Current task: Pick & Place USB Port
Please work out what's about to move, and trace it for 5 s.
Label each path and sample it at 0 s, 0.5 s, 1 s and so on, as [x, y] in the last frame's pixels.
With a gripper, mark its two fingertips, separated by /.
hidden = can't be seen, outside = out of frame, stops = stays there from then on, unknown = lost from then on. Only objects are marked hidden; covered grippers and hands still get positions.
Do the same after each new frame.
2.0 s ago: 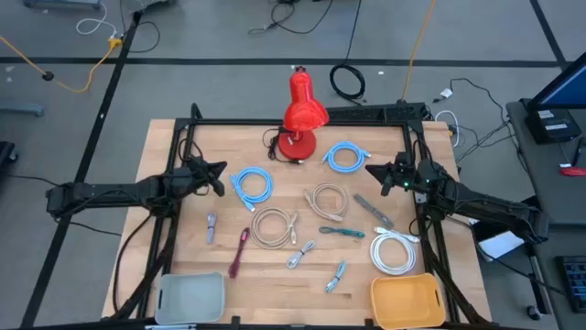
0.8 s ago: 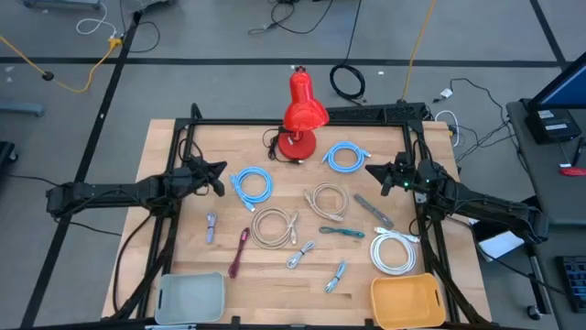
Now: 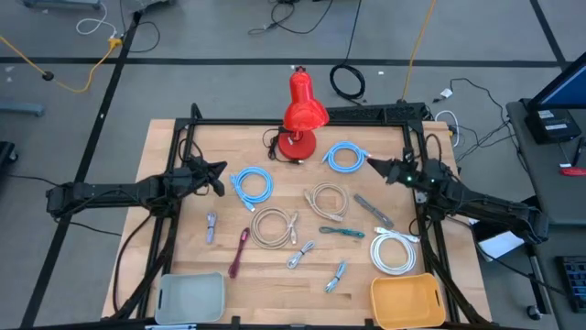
lavender bundled USB cable: [211, 227] [211, 227] [211, 227] [211, 227] [211, 227] [211, 227] [211, 227] [211, 227] [211, 227] [208, 244] [203, 272]
robot's left gripper: [227, 163]/[228, 164] [227, 163]/[228, 164] [223, 147]/[223, 147] [215, 123]/[215, 123] [213, 163]/[214, 163] [206, 207]/[208, 207] [207, 222]/[212, 222] [201, 233]/[215, 233] [207, 237]/[211, 237] [205, 242]/[207, 243] [191, 294]/[192, 295]
robot's right gripper: [367, 159]/[367, 159] [395, 138]/[395, 138] [409, 130]/[409, 130] [399, 127]/[399, 127] [396, 129]/[396, 129] [395, 131]/[395, 131] [391, 138]/[391, 138] [390, 141]/[390, 141] [390, 143]/[390, 143] [387, 144]/[387, 144] [380, 144]/[380, 144]

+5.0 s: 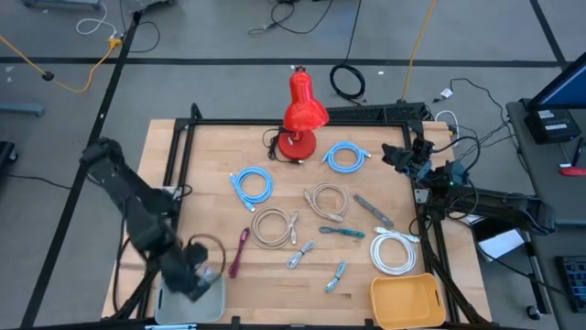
lavender bundled USB cable: [203, 272] [195, 295] stops
robot's left gripper: [191, 294]/[192, 295] [184, 306]/[185, 307] [181, 302]/[181, 303] [180, 295]/[181, 303] [213, 259]/[218, 263] [236, 191]/[241, 193] [249, 196]/[255, 199] [263, 208]/[268, 212] [267, 215]/[272, 219] stops
robot's right gripper: [380, 144]/[380, 144] [375, 145]/[375, 145] [374, 145]/[374, 145] [373, 146]/[373, 146] [374, 145]/[374, 145] [385, 140]/[382, 137] [356, 156]/[361, 145] [340, 157]/[346, 147] [349, 148]/[356, 140] [351, 155]/[358, 147] [357, 162]/[359, 160]

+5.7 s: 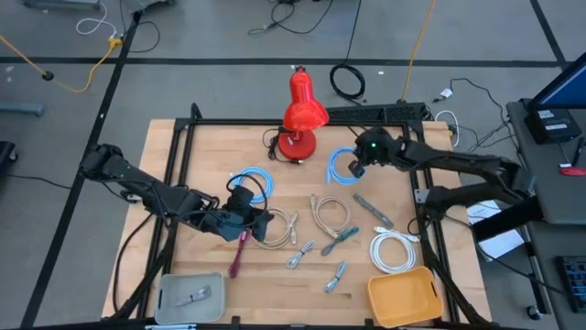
blue coiled cable: [346, 165] [350, 179] [350, 190] [346, 193] [338, 198] [325, 212] [313, 225] [311, 220] [309, 231] [322, 223] [329, 218]
robot's left gripper: [270, 211]/[275, 215] [281, 189]/[284, 187] [326, 187]/[327, 185] [327, 190]/[330, 189] [328, 183]/[329, 183] [326, 202]/[327, 202] [304, 219]/[305, 220] [303, 213]/[303, 214] [303, 222]/[303, 223] [317, 216]/[317, 217] [322, 208]/[322, 210]
robot's right gripper: [352, 151]/[353, 151] [353, 163]/[353, 162] [351, 174]/[351, 173] [347, 175]/[347, 175] [346, 175]/[346, 175] [343, 188]/[343, 185] [348, 207]/[347, 202] [342, 216]/[338, 201] [337, 219]/[334, 204] [332, 226]/[328, 211] [335, 224]/[333, 216]

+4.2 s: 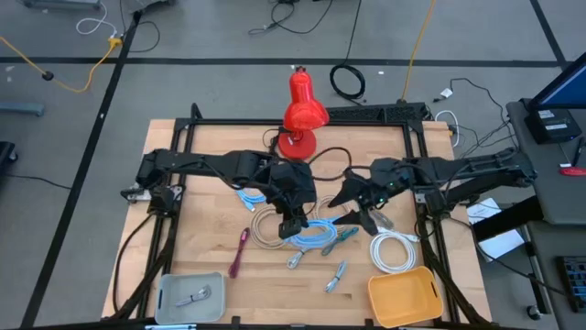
blue coiled cable: [311, 233] [329, 217] [330, 219] [336, 206] [354, 210] [383, 248] [413, 286] [409, 301] [403, 303] [400, 297] [399, 288]
robot's left gripper: [308, 223]/[308, 224] [321, 208]/[321, 209] [321, 212]/[321, 214] [311, 190]/[314, 197] [312, 213]/[318, 218] [304, 248]/[310, 254] stops
robot's right gripper: [333, 224]/[329, 209] [334, 227]/[330, 212] [334, 220]/[334, 218] [349, 207]/[348, 204] [354, 208]/[354, 205] [362, 257]/[362, 254] [423, 291]/[422, 287] [417, 303]/[416, 300] [413, 307]/[411, 302] [410, 312]/[406, 297] [411, 305]/[411, 304]

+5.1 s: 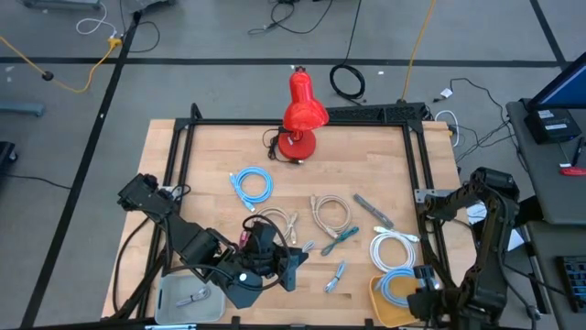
gray bundled USB cable: [374, 211] [374, 211] [374, 211] [374, 211] [374, 211] [374, 211] [374, 211] [374, 211] [374, 211] [374, 211] [359, 205]
robot's left gripper: [303, 250]/[309, 254] [304, 249]/[310, 253] [302, 248]/[308, 253] [301, 247]/[307, 252] [300, 248]/[306, 253] [300, 250]/[306, 254] [300, 245]/[306, 250] [303, 235]/[308, 243] [284, 221]/[289, 230] [277, 227]/[282, 236] [269, 223]/[275, 231]
robot's right gripper: [409, 301]/[408, 300] [401, 272]/[401, 272] [394, 268]/[394, 268] [394, 243]/[394, 243] [396, 257]/[396, 257] [398, 272]/[398, 272] [389, 276]/[389, 276] [363, 243]/[363, 243] [371, 207]/[373, 203] [377, 213]/[385, 203] [369, 210]/[369, 209]

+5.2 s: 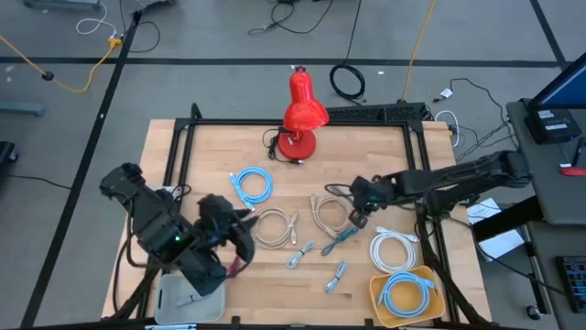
gray bundled USB cable: [348, 201] [325, 200] [314, 212] [310, 213] [306, 215] [282, 228] [231, 260] [194, 294] stops
robot's left gripper: [252, 211]/[259, 217] [254, 213]/[256, 213] [293, 203]/[293, 215] [305, 203]/[304, 215] [305, 207]/[305, 209] [296, 213]/[296, 214] [227, 263]/[227, 263] [189, 299]/[189, 300] [200, 293]/[200, 294] [190, 288]/[191, 295] [220, 257]/[223, 262]
robot's right gripper: [352, 206]/[352, 205] [323, 208]/[323, 208] [312, 220]/[312, 220] [304, 222]/[304, 222] [302, 223]/[302, 222] [312, 243]/[307, 234] [337, 262]/[324, 247] [329, 254]/[320, 240] [324, 247]/[316, 233] stops

